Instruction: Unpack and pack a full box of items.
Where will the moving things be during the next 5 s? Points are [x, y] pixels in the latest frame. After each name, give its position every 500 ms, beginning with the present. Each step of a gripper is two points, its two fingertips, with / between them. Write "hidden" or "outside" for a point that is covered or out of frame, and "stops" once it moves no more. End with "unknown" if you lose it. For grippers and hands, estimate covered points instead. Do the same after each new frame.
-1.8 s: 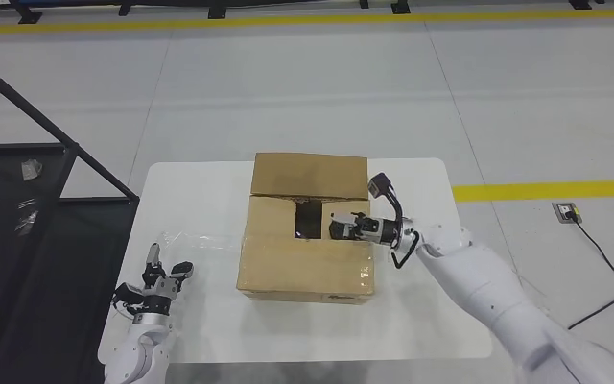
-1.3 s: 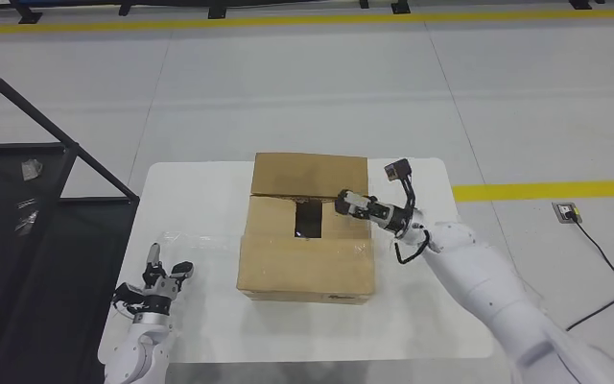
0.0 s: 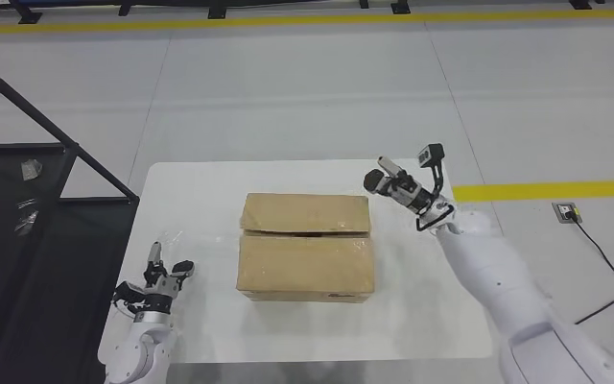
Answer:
clear tape strip: [203, 239] [205, 238] [207, 238] [209, 239] [209, 241] [209, 242] [212, 241] [215, 241] [213, 239] [206, 236] [205, 230]
robot's left gripper: [188, 264]/[154, 243] [192, 263]/[160, 242] [192, 265]/[160, 243] [190, 267]/[158, 245] [185, 269]/[152, 248] [182, 268]/[148, 247] [193, 279]/[158, 257] [216, 258]/[186, 232] [208, 244]/[173, 220] [183, 233]/[136, 214] [173, 219]/[117, 207]
robot's right gripper: [382, 157]/[366, 176] [362, 177]/[341, 202] [319, 210]/[311, 232] [308, 219]/[309, 236] [310, 218]/[310, 236] [311, 219]/[311, 237] [306, 221]/[306, 236] [306, 224]/[306, 237] [308, 225]/[308, 238] [308, 226]/[308, 239] [305, 226]/[304, 235]

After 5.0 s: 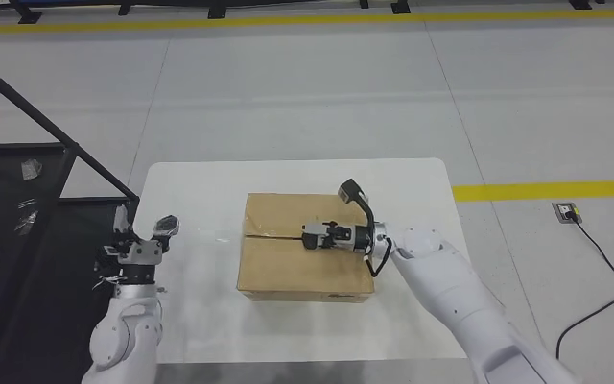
clear tape strip: [205, 230] [205, 222] [231, 221] [256, 220] [269, 223] [277, 225] [284, 227] [290, 227] [293, 228] stops
robot's left gripper: [173, 219]/[117, 207] [179, 205]/[122, 197] [222, 202]/[195, 193] [278, 208]/[279, 198] [299, 213]/[311, 203] [311, 216]/[332, 208] [322, 217]/[349, 211] [335, 213]/[367, 209] [348, 215]/[382, 215] [357, 220]/[388, 222] [363, 224]/[392, 231]
robot's right gripper: [305, 226]/[304, 235] [335, 231]/[322, 228] [378, 241]/[356, 237] [394, 250]/[370, 246] [401, 256]/[377, 251] [402, 258]/[377, 253] [405, 263]/[381, 257] [412, 270]/[386, 262] stops

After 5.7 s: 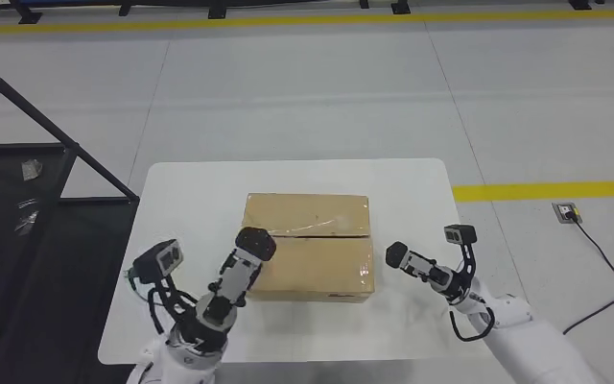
robot's left gripper: [262, 230]/[243, 268] [119, 244]/[54, 254] [148, 249]/[96, 253] [163, 253]/[116, 254] [166, 255]/[119, 256] [166, 254]/[119, 255] [165, 253]/[118, 254] [167, 253]/[121, 253] [183, 256]/[147, 247] [231, 260]/[206, 244] [250, 271]/[228, 256]
robot's right gripper: [413, 259]/[388, 249] [347, 240]/[357, 213] [335, 241]/[360, 208] [331, 255]/[374, 210] [341, 241]/[387, 202] [339, 233]/[380, 199] [343, 223]/[363, 206] [347, 220]/[358, 212] [345, 211]/[345, 211] [338, 218]/[338, 218] [336, 221]/[336, 221]

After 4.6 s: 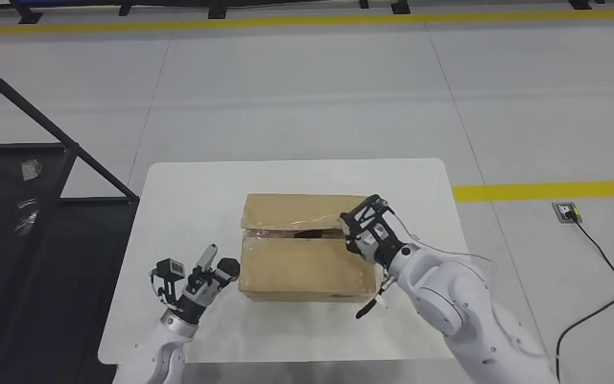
brown cardboard box: [308, 248] [316, 250] [319, 251] [320, 251] [321, 251] [321, 251] [322, 251] [323, 251] [328, 252] stops
clear tape strip: [296, 228] [301, 233] [302, 234] [304, 236] [307, 238] [310, 240] [312, 241] [314, 242] [323, 243] [328, 242] [328, 242]
robot's left gripper: [236, 262]/[212, 246] [247, 272]/[224, 257] [237, 242]/[195, 230] [266, 232]/[244, 211] [272, 238]/[253, 216] [274, 240]/[256, 217] [278, 241]/[262, 218] [278, 242]/[261, 220] [283, 244]/[267, 222] [287, 245]/[272, 224] [287, 246]/[273, 225]
robot's right gripper: [337, 219]/[337, 219] [336, 221]/[336, 221] [339, 223]/[340, 223] [339, 224]/[340, 224] [335, 222]/[335, 222] [332, 227]/[332, 227] [328, 230]/[328, 230] [328, 233]/[329, 233] [373, 225]/[373, 225] [397, 223]/[398, 223] [394, 225]/[395, 225]

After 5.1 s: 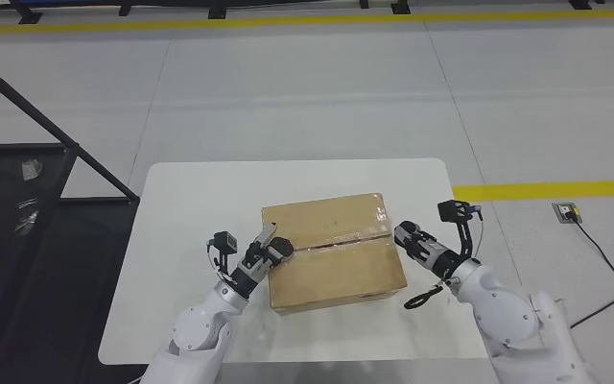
robot's right gripper: [394, 227]/[394, 227] [392, 213]/[406, 211] [388, 219]/[415, 209] [380, 231]/[396, 206] [384, 216]/[384, 216] [385, 228]/[386, 228] [391, 221]/[391, 221] [394, 224]/[395, 224] [399, 215]/[409, 214] [376, 217]/[379, 216] [367, 228]/[367, 228]

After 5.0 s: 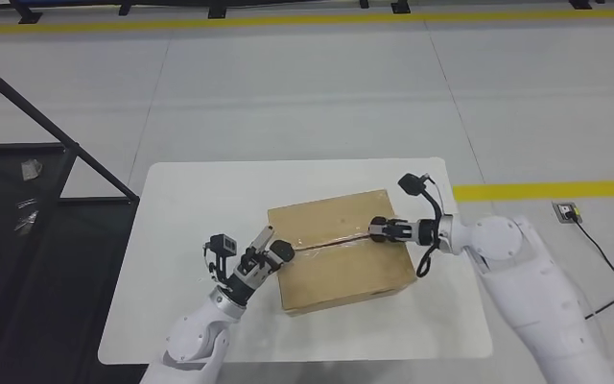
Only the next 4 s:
brown cardboard box: [340, 252] [341, 252] [342, 252] [344, 252] [349, 252] [350, 252] [352, 251] [358, 250] [360, 250]
clear tape strip: [336, 246] [337, 246] [338, 246] [341, 245] [345, 245] [347, 245] [348, 244] [354, 243] [356, 242]
robot's left gripper: [288, 246]/[267, 228] [264, 248]/[238, 231] [270, 263]/[253, 244] [279, 265]/[264, 246] [283, 264]/[268, 245] [285, 264]/[269, 245] [283, 263]/[266, 243] stops
robot's right gripper: [367, 228]/[367, 228] [380, 226]/[380, 227] [379, 230]/[379, 230] [358, 233]/[358, 233] [325, 247]/[325, 247] [299, 258]/[300, 258] [327, 247]/[327, 247] [364, 231]/[364, 231] [397, 217]/[397, 217]

